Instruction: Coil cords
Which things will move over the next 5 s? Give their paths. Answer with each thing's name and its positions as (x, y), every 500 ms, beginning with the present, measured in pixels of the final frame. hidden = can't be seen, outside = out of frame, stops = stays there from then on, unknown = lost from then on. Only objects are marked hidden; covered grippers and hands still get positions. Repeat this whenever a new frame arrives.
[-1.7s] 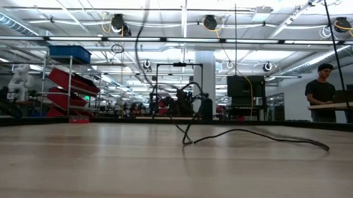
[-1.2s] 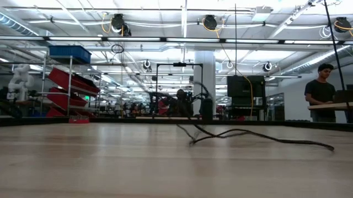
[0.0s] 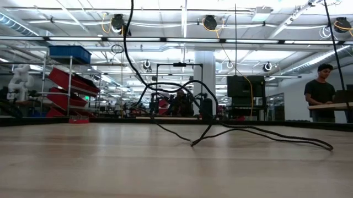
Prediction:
black cord: (205, 106) (208, 103) (211, 101) (222, 97) (244, 92) (231, 108) (229, 109) (232, 107) (236, 104) (238, 100) (240, 97)

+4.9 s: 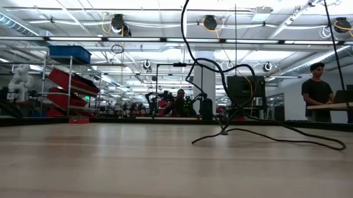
black cord: (240, 97) (239, 96) (239, 95) (243, 80) (214, 91) (212, 89) (213, 88) (211, 87) (205, 85) (202, 69) (194, 71)

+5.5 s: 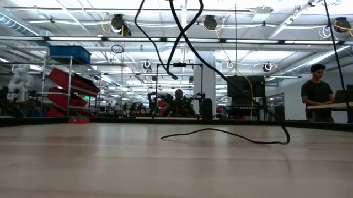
black cord: (202, 73) (202, 72) (227, 75) (250, 80) (245, 79) (247, 76) (226, 73) (191, 72) (193, 70) (191, 68) (197, 71)

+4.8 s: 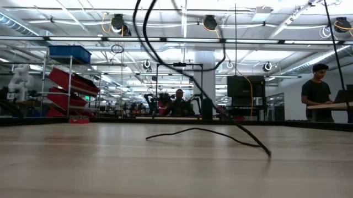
black cord: (192, 70) (207, 73) (220, 83) (220, 83) (210, 87) (204, 91) (199, 94) (193, 94) (163, 92) (150, 96) (156, 105)

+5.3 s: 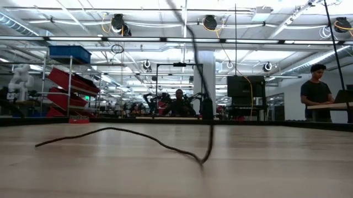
black cord: (160, 110) (198, 116) (220, 122) (218, 124) (221, 120) (221, 121) (165, 125) (124, 114) (99, 109) stops

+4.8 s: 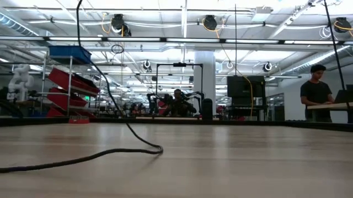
black cord: (99, 111) (93, 109) (80, 109) (76, 108) (84, 109) (91, 110) (97, 112) (84, 110) (78, 107) (77, 103) (75, 103)

